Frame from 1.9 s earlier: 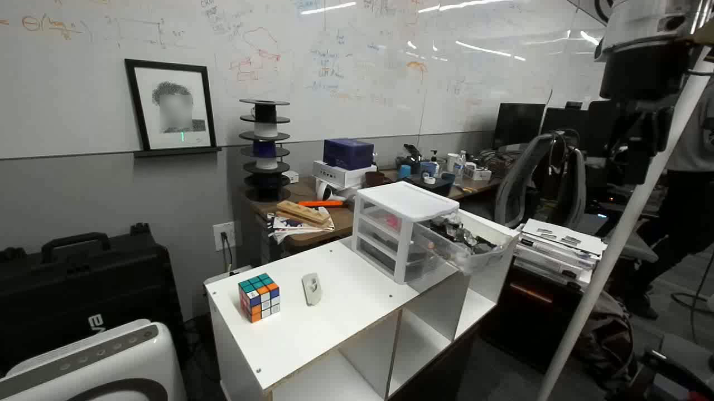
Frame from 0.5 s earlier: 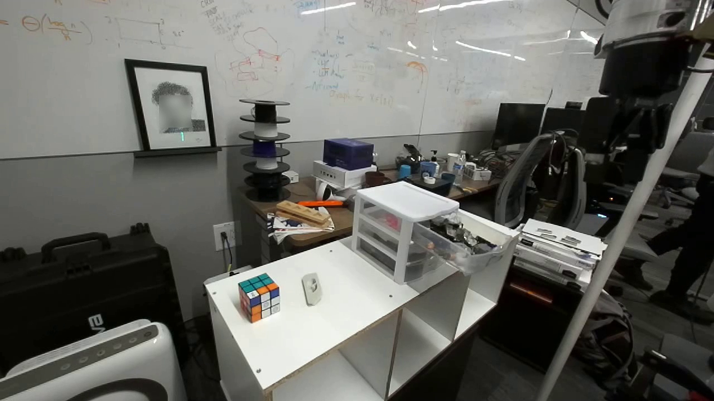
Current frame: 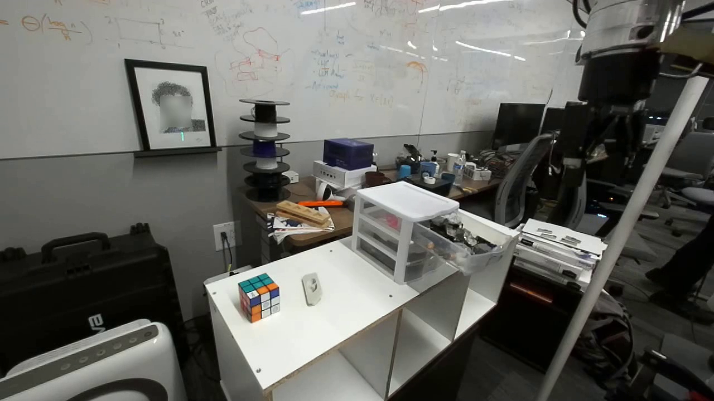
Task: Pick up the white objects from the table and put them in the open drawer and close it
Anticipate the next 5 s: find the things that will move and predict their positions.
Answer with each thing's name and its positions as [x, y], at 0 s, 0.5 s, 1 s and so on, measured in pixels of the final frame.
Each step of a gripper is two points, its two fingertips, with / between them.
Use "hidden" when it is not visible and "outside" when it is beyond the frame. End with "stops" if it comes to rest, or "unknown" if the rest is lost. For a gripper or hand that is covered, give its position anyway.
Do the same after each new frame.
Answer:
small white plastic piece: [312, 288] [312, 288] [312, 288] [312, 288] [312, 288] [312, 288] [312, 288] [302, 289] [311, 287] [328, 285] [348, 244]
gripper: [609, 182]/[574, 186] [533, 184]/[501, 192] [464, 204]/[432, 221] [407, 224]/[374, 241] [364, 248]/[329, 264] [341, 270]/[304, 283] [323, 285]/[291, 295] [307, 286]/[296, 290] [313, 279]/[307, 281] [331, 279]/[324, 282] [346, 240]/[339, 243]

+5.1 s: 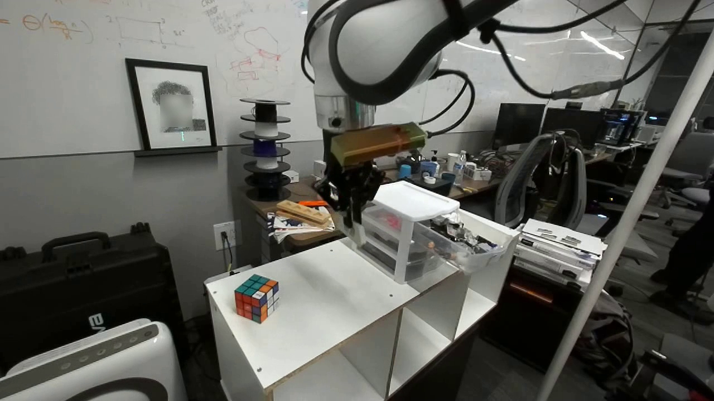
small white plastic piece: [354, 231] [415, 199] [462, 206] [474, 219] [474, 237] stops
gripper: [357, 222]/[350, 224] [420, 192]/[413, 194] [469, 199]/[462, 201] [478, 214]/[472, 216] [484, 217]/[465, 224] [482, 187]/[448, 197] [502, 178]/[468, 177] [506, 176]/[472, 173] [512, 173]/[479, 172] [507, 172]/[480, 175] [478, 195]/[457, 202]

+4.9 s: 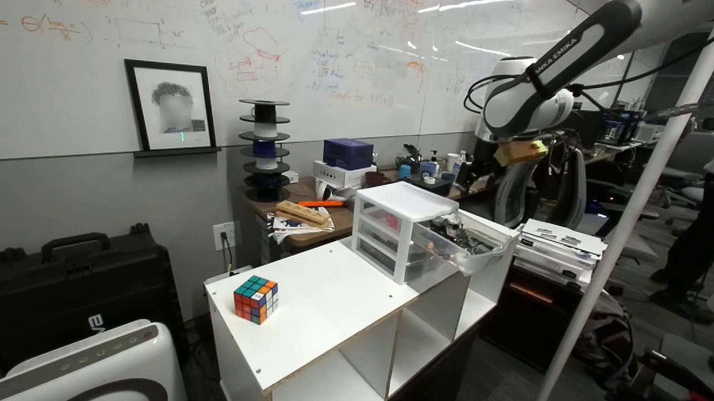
long white plastic piece: hidden hidden hidden hidden hidden hidden hidden [445, 184] [453, 188] [469, 196] [476, 206]
gripper: [488, 190]/[465, 197] [459, 198]/[439, 206] [445, 211]/[427, 214] [443, 223]/[426, 226] [436, 230]/[420, 233] [434, 234]/[426, 236] [443, 231]/[441, 231] [448, 197]/[444, 198] [454, 177]/[451, 179] [470, 182]/[467, 185] [475, 211]/[473, 214]

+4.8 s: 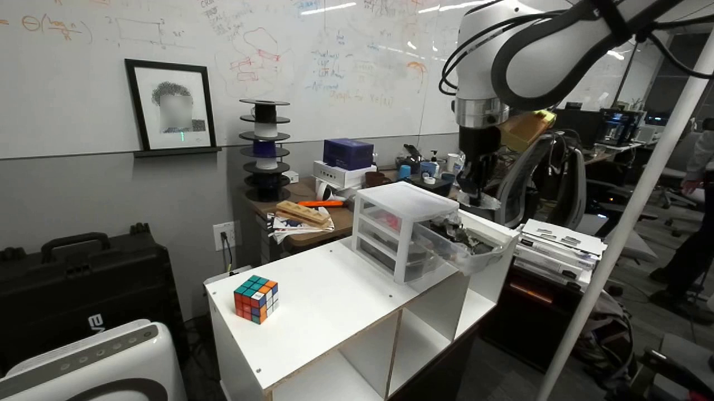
small white plastic piece: [473, 239] [473, 239] [473, 239] [473, 239] [473, 239] [473, 239] [472, 239] [469, 239] [466, 238] [464, 237] [453, 232]
long white plastic piece: [479, 200] [473, 213] [467, 226] [464, 237] [466, 239] [467, 239] [467, 239] [464, 239] [462, 238] [459, 236] [450, 230]
clear plastic drawer: [457, 239] [457, 239] [457, 239] [457, 239] [457, 239] [457, 239] [456, 239] [453, 239] [451, 238] [448, 237] [438, 232]
gripper: [478, 200]/[475, 203] [470, 220]/[467, 223] [470, 222]/[467, 230] [470, 206]/[461, 227] [479, 205]/[467, 228] [492, 222]/[475, 247] [515, 249]/[493, 272] [532, 239]/[503, 255] [520, 248]/[496, 263] [510, 256]/[493, 269] [502, 265]/[498, 269]

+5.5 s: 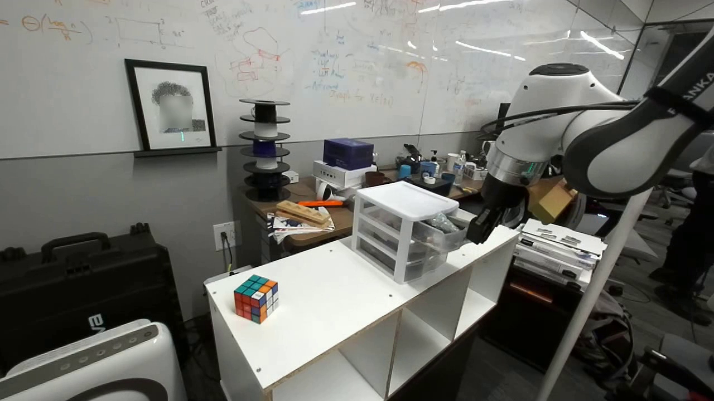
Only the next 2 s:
clear plastic drawer: [426, 225] [414, 218] [404, 214] stops
gripper: [479, 242]/[477, 244] [466, 230]/[464, 232] [454, 221]/[451, 222] [454, 221]/[451, 222] [462, 231]/[459, 232]

